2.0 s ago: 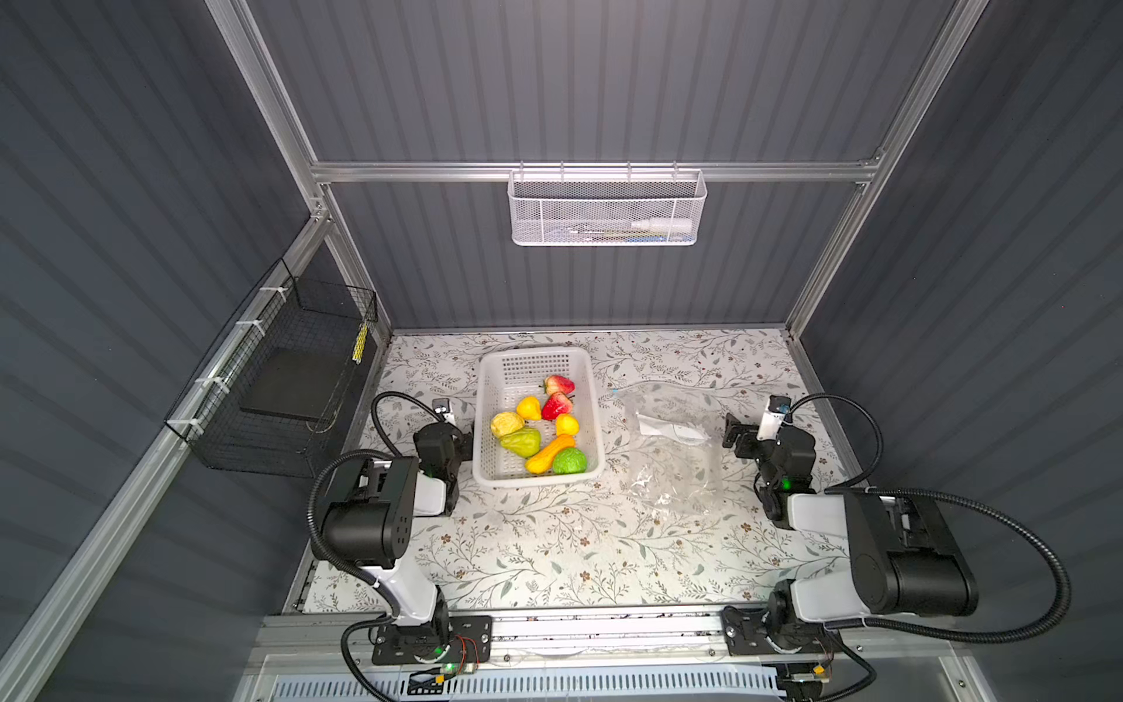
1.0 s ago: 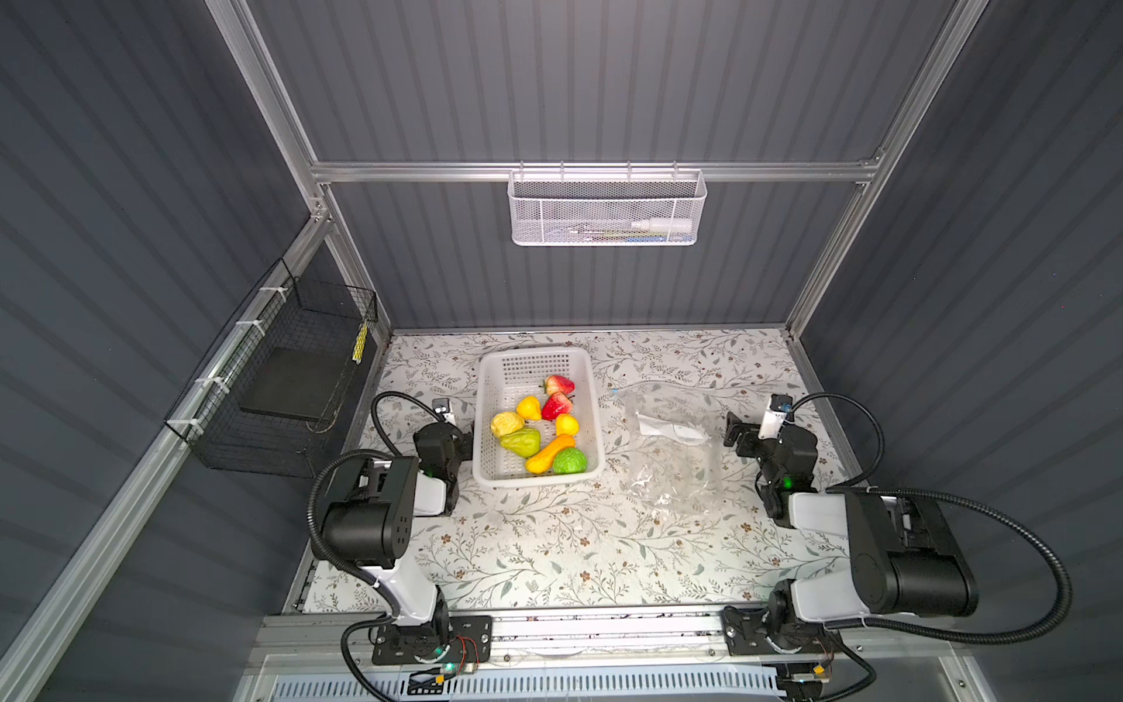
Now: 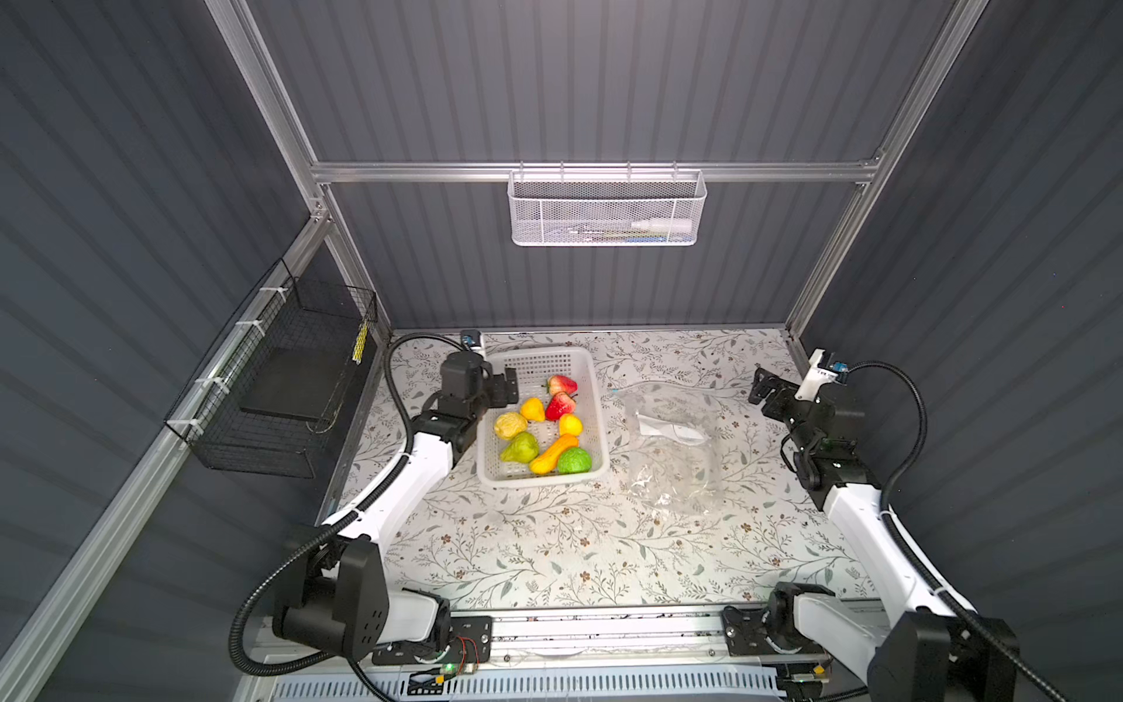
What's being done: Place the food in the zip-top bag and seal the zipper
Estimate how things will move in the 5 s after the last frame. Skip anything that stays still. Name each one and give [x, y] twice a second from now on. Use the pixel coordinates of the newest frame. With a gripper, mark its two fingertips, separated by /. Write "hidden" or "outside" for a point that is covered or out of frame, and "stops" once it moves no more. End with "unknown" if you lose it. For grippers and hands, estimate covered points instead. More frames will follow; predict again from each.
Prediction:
clear zip-top bag: [670, 446] [670, 446] [670, 446] [670, 446] [672, 448] [670, 453] [665, 446] [662, 465] [656, 474] [658, 476] [669, 468]
robot's left gripper: [467, 374]/[509, 372] [592, 383]/[630, 385] [626, 417]/[665, 418] [620, 420]/[655, 419] [641, 410]/[648, 410] [659, 408]/[659, 408] [667, 404]/[667, 405] [666, 424]/[666, 425] [661, 433]/[661, 434] stops
robot's right gripper: [758, 371]/[801, 383] [730, 407]/[760, 427] [727, 418]/[755, 439] [724, 421]/[753, 442] [721, 423]/[750, 442] [720, 396]/[748, 410] [708, 395]/[731, 397] [696, 375]/[710, 374] [691, 381]/[700, 382] [687, 406]/[695, 409] [694, 407]/[697, 408]

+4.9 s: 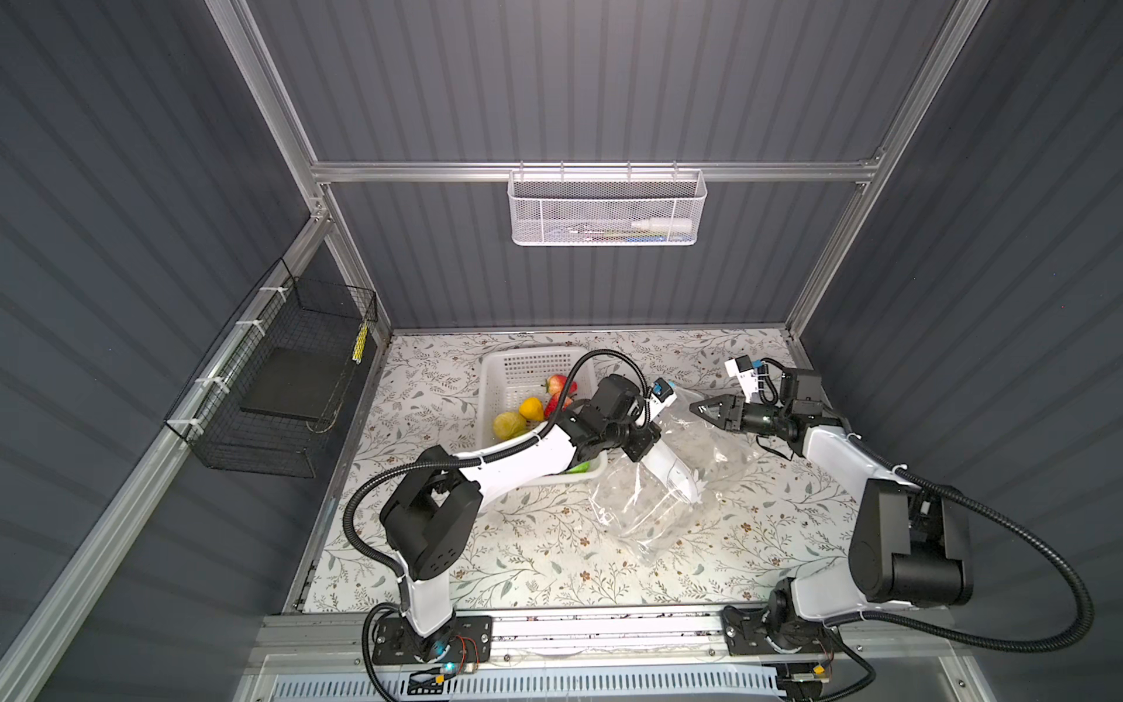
clear zip-top bag: [665, 470] [684, 456] [744, 402] [716, 414] [681, 428] [665, 435] [663, 439] [665, 444] [668, 446] stops
robot's left gripper: [658, 430]/[659, 431] [650, 405]/[676, 428] [649, 387]/[679, 409] [616, 409]/[653, 422] [567, 415]/[602, 405] [599, 411]/[623, 398] [607, 405]/[632, 393] [621, 407]/[626, 405] [624, 399]/[624, 399] stops
robot's right gripper: [692, 408]/[697, 409] [710, 396]/[711, 396] [749, 362]/[751, 362] [667, 395]/[670, 395] [623, 411]/[627, 411] [618, 413]/[622, 412] [614, 422]/[618, 421] [614, 426]/[618, 425] [609, 429]/[629, 420] [628, 406]/[651, 396] [623, 430]/[644, 423]

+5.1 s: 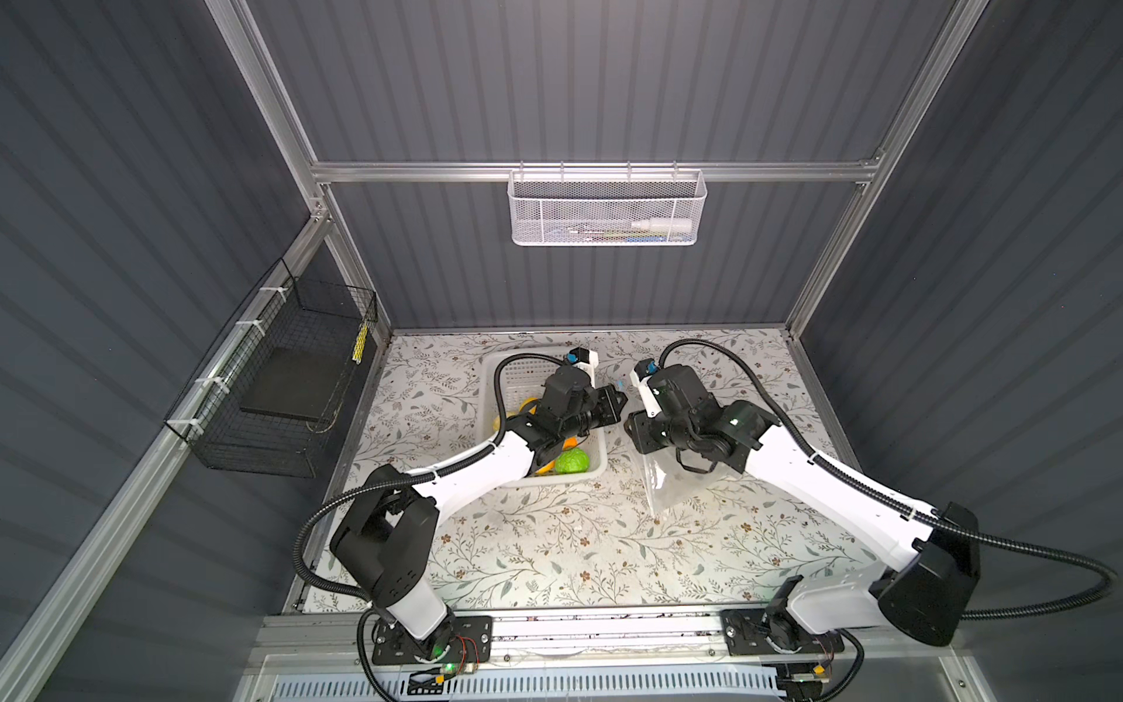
clear zip-top bag: [674, 449] [679, 449] [679, 448] [678, 445] [676, 441] [680, 435] [686, 428] [693, 421] [712, 422] [689, 430] [672, 426]
robot's left gripper: [626, 398]/[627, 397] [629, 399]/[630, 399] [626, 410]/[644, 407] [627, 420]/[642, 417] [637, 425]/[638, 425] [638, 410]/[639, 410] [637, 409]/[638, 409] [646, 412]/[647, 412] [659, 398]/[659, 398] [622, 412]/[647, 411] [584, 395]/[618, 394]
robot's right gripper: [625, 425]/[642, 420] [643, 418]/[644, 418] [642, 418]/[642, 418] [648, 414]/[648, 414] [644, 411]/[652, 410] [641, 412]/[662, 409] [664, 410]/[677, 407] [687, 403]/[687, 403] [691, 406]/[691, 406] [663, 412]/[663, 412] [648, 409]/[648, 409]

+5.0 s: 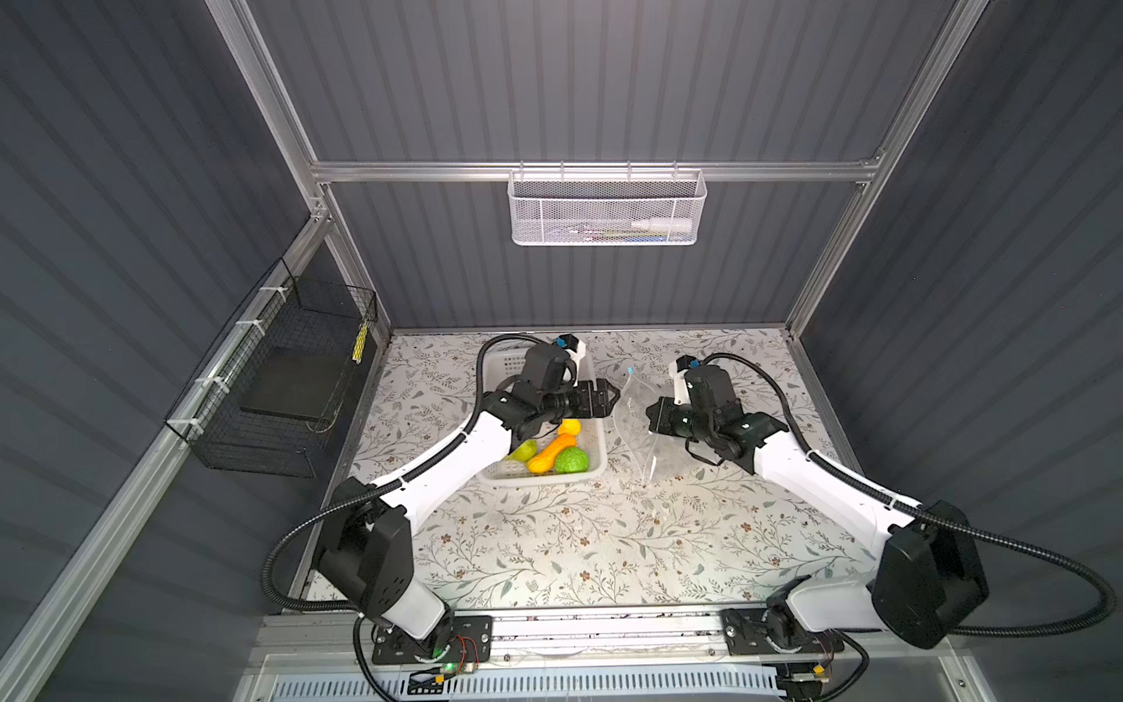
small round yellow-orange fruit: [568, 425] [568, 425] [568, 425] [568, 425] [568, 416] [576, 401] [610, 396] [633, 397] [641, 408] [633, 416] [641, 428]
robot's left gripper: [584, 395]/[618, 394] [546, 407]/[574, 401] [552, 417]/[578, 420] [555, 424]/[580, 427] [562, 422]/[579, 425] [565, 395]/[582, 398] [616, 391]/[631, 393] [631, 387]/[644, 383] [636, 400]/[651, 396] [628, 417]/[645, 412] [624, 423]/[648, 416]

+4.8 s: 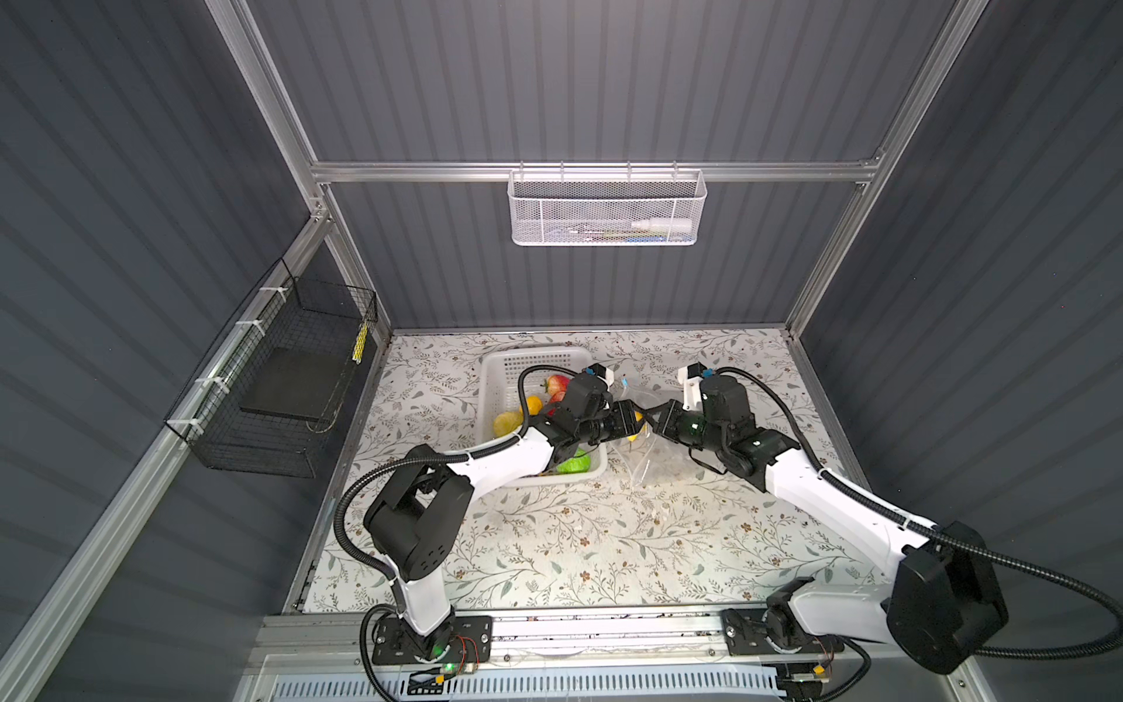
clear zip-top bag: [672, 433] [672, 432] [679, 426] [689, 418] [687, 420] [693, 420] [697, 419] [689, 423] [681, 423] stops
small round yellow-orange fruit: [635, 423] [653, 437] [666, 437] [678, 433] [685, 433] [696, 436] [709, 442] hidden hidden hidden hidden
robot's left gripper: [627, 421]/[648, 415] [623, 423]/[648, 417] [622, 407]/[651, 403] [621, 413]/[650, 410] [634, 411]/[652, 410] [637, 414]/[638, 414] [649, 402]/[650, 402] [625, 411]/[636, 410] [568, 399]/[596, 399] [510, 423]/[542, 426] [500, 425]/[533, 429]
robot's right gripper: [645, 412]/[645, 412] [646, 411]/[646, 411] [664, 400]/[664, 400] [674, 396]/[674, 396] [667, 403]/[667, 403] [672, 402]/[672, 402] [689, 395]/[689, 395] [669, 412]/[669, 412] stops

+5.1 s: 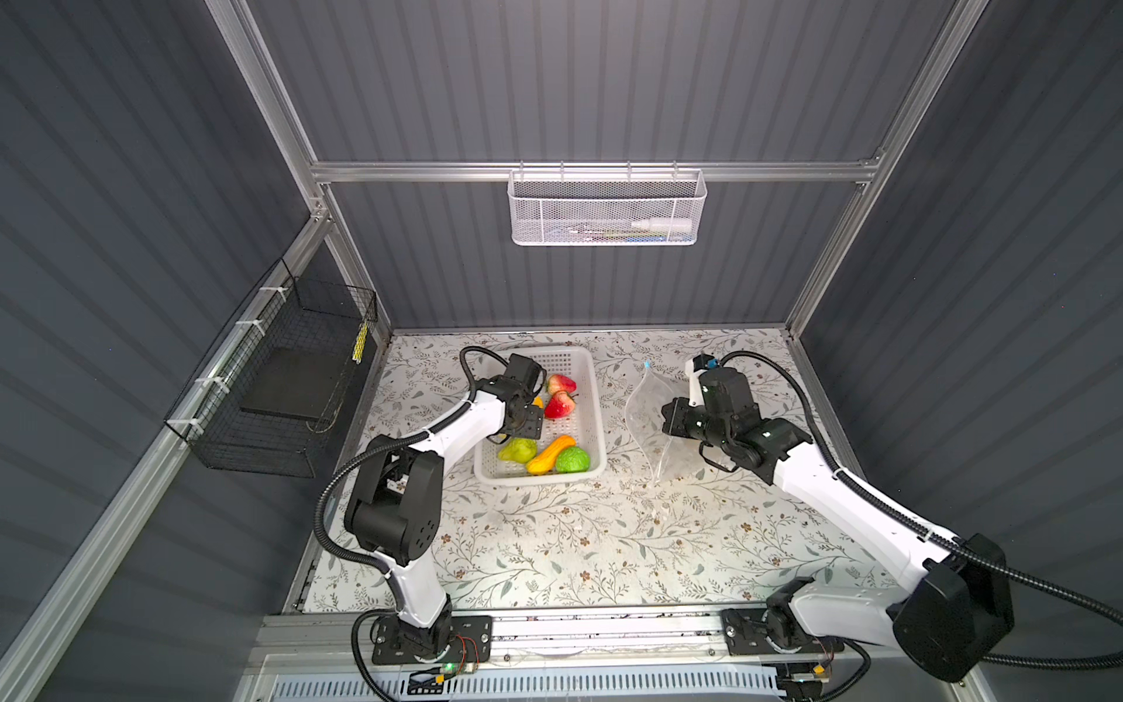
pale yellow lemon-like fruit: hidden hidden [505, 419] [508, 421] [511, 423] hidden hidden [567, 393] [626, 395] [646, 406] [646, 414]
robot's left gripper: [499, 424]/[532, 428] [496, 419]/[529, 424] [496, 406]/[530, 413] [495, 416]/[527, 422] [499, 423]/[531, 430] [504, 424]/[527, 428] [504, 406]/[530, 408] [563, 392]/[584, 391] [625, 392]/[642, 391] [642, 404]/[659, 400] [635, 413]/[657, 409]

